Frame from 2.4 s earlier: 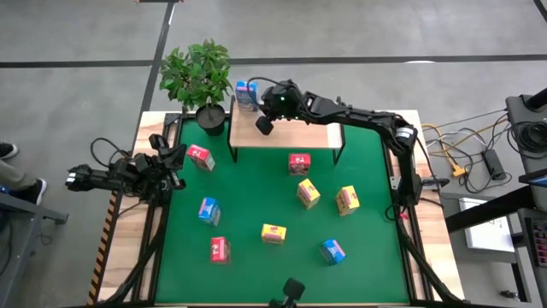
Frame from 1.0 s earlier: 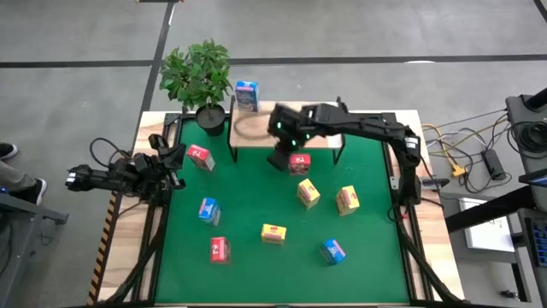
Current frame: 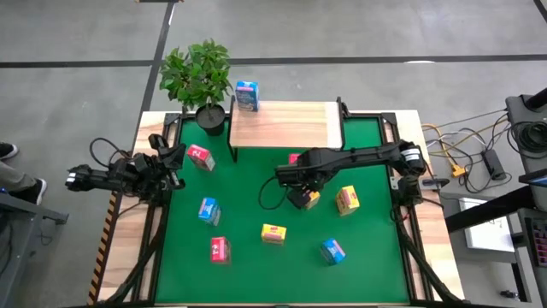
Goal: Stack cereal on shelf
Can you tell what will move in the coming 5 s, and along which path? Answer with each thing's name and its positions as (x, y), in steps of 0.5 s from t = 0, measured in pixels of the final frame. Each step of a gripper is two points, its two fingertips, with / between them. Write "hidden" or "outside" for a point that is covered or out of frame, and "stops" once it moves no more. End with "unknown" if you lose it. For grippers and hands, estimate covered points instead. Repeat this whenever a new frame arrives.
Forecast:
yellow cereal box: (308, 194) (308, 194) (307, 194) (295, 192) (283, 191) (272, 157) (290, 102) (285, 100) (287, 102) (290, 103) (292, 104)
robot's right gripper: (306, 195)/(318, 184) (300, 194)/(311, 183) (303, 196)/(313, 186) (304, 194)/(311, 188) (293, 197)/(297, 191) (280, 151)/(284, 145) (294, 101)/(297, 94) (289, 100)/(291, 93) (287, 102)/(290, 94) (288, 100)/(294, 88) (309, 111)/(310, 109)

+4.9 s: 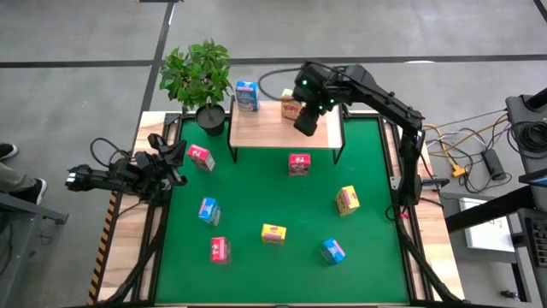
robot's right gripper: (302, 115)/(305, 110) (305, 101)/(305, 101) (299, 97)/(299, 97) (298, 117)/(298, 117) (287, 112)/(287, 112) (284, 109)/(284, 109) (292, 115)/(292, 115) (285, 110)/(285, 110) (290, 112)/(290, 112) (283, 117)/(283, 116) (290, 107)/(290, 107)

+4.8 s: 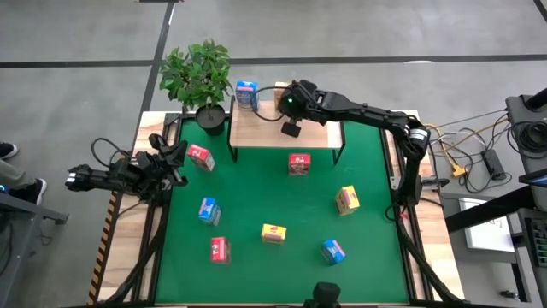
robot's right gripper: (288, 107)/(289, 107) (288, 110)/(288, 110) (282, 126)/(282, 126) (267, 153)/(267, 153) (272, 159)/(272, 159) (272, 160)/(272, 159) (272, 160)/(272, 159) (270, 157)/(270, 157) (296, 160)/(296, 160) (298, 171)/(299, 159) (297, 172)/(298, 159)

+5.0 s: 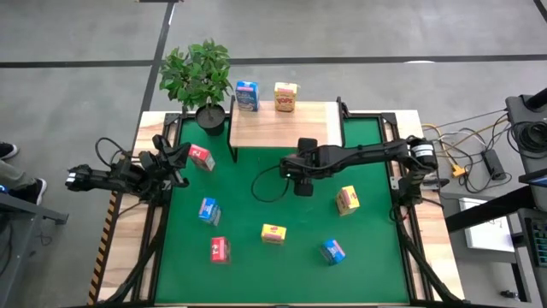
red cereal box: hidden hidden (299, 164) (299, 164) hidden hidden hidden (298, 164) (309, 133) (317, 101) (317, 97)
robot's right gripper: (297, 172)/(298, 159) (296, 176)/(297, 163) (293, 172)/(295, 159) (296, 169)/(298, 156) (297, 166)/(299, 154) (296, 175)/(297, 163) (296, 172)/(297, 164) (298, 171)/(298, 162) (312, 133)/(312, 125) (319, 95)/(319, 88) (317, 97)/(317, 90)

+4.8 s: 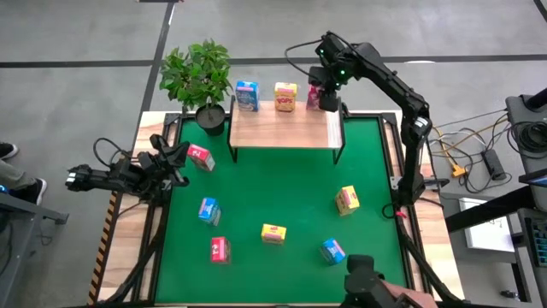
robot's right gripper: (317, 97)/(317, 90) (317, 98)/(318, 89) (316, 95)/(317, 84) (310, 81)/(313, 72) (310, 74)/(311, 74) (309, 81)/(309, 81) (308, 77)/(308, 77) (294, 81)/(294, 81) (280, 117)/(280, 117) (288, 121)/(288, 121) (290, 112)/(290, 112)

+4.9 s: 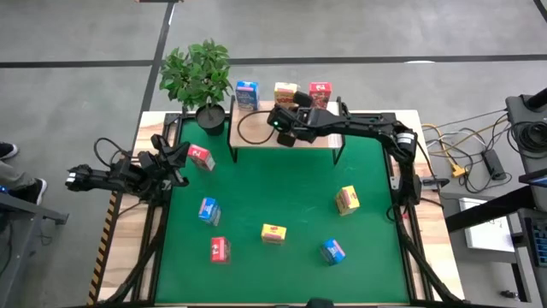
yellow cereal box: (273, 234) (273, 234) (273, 234) (273, 234) (273, 234) (273, 234) (273, 234) (273, 234) (272, 233) (271, 225) (269, 183)
robot's left gripper: (188, 143)/(188, 143) (188, 143)/(188, 143) (188, 143)/(188, 143) (188, 143)/(188, 143) (188, 143)/(188, 143) (181, 139)/(181, 139) (172, 135)/(172, 135) stops
robot's right gripper: (289, 113)/(289, 113) (290, 111)/(290, 111) (270, 142)/(270, 142) (268, 214)/(268, 214) (269, 221)/(269, 220) (270, 235)/(273, 218) (271, 242)/(274, 222) (273, 240)/(275, 221) (273, 237)/(275, 226) (273, 234)/(274, 226) (270, 182)/(270, 173)

